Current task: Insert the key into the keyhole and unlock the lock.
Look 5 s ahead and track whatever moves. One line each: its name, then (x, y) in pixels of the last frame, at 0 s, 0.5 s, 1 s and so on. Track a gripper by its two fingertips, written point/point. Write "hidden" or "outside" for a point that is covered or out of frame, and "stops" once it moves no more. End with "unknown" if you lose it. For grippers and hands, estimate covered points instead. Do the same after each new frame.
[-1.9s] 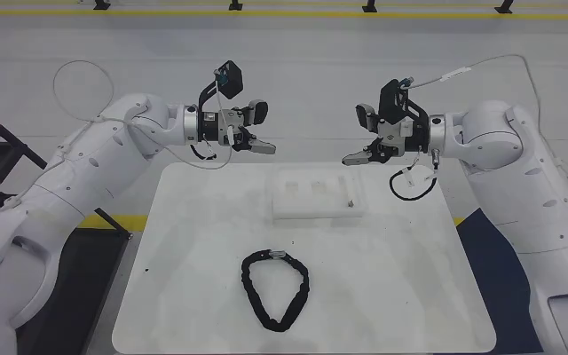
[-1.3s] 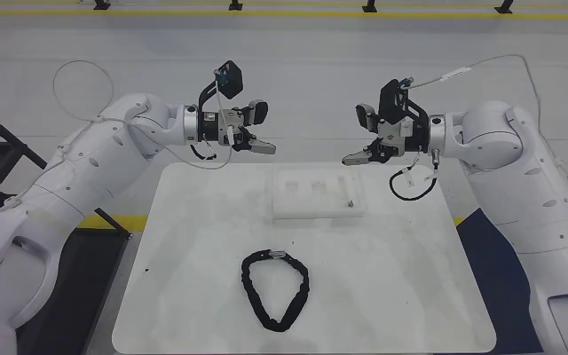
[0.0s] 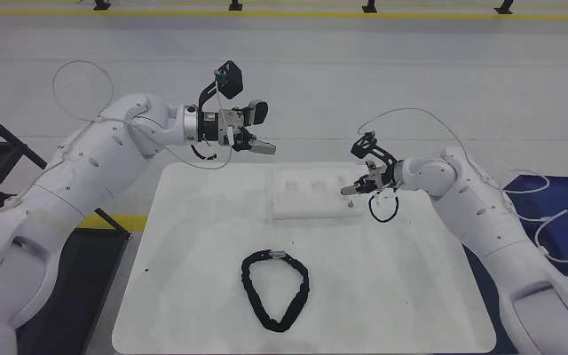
robot's right gripper: (341, 194)/(367, 170) (338, 199)/(368, 187) (328, 201)/(360, 199) (328, 201)/(361, 198) (326, 207)/(363, 202) (340, 205)/(353, 204) (346, 205)/(352, 205) (350, 201)/(351, 201) (344, 192)/(345, 192) (345, 206)/(346, 205) (356, 196)/(356, 196)

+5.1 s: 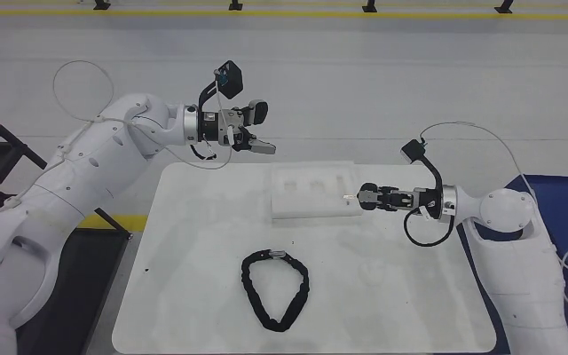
black chain lock: (275, 289) (275, 289) (275, 289) (275, 289) (275, 289) (275, 289) (275, 289) (275, 289) (277, 287) (286, 280) (301, 264)
robot's left gripper: (267, 110)/(275, 153) (268, 130)/(278, 174) (269, 178)/(274, 220) (270, 210)/(271, 253) (271, 211)/(272, 254) (277, 216)/(276, 264) (277, 232)/(271, 281) (277, 236)/(271, 279) (281, 252)/(280, 254) (298, 242)/(298, 244) (319, 233)/(319, 234)

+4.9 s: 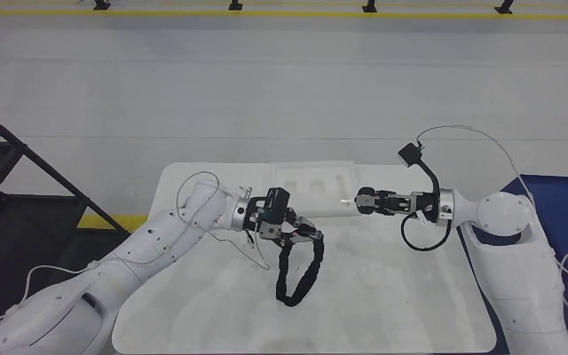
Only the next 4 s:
small silver key: (351, 201) (351, 208) (351, 215) (351, 222) stops
black chain lock: (300, 265) (304, 259) (308, 252) (311, 246) (318, 243) stops
robot's left gripper: (316, 234)/(316, 236) (320, 230)/(320, 232) (320, 230)/(320, 232) (328, 217)/(327, 219) (337, 218)/(337, 220) (342, 220)/(341, 222) stops
robot's right gripper: (354, 200)/(354, 200) (355, 209)/(356, 209) (355, 209)/(355, 209) (353, 221)/(354, 221) stops

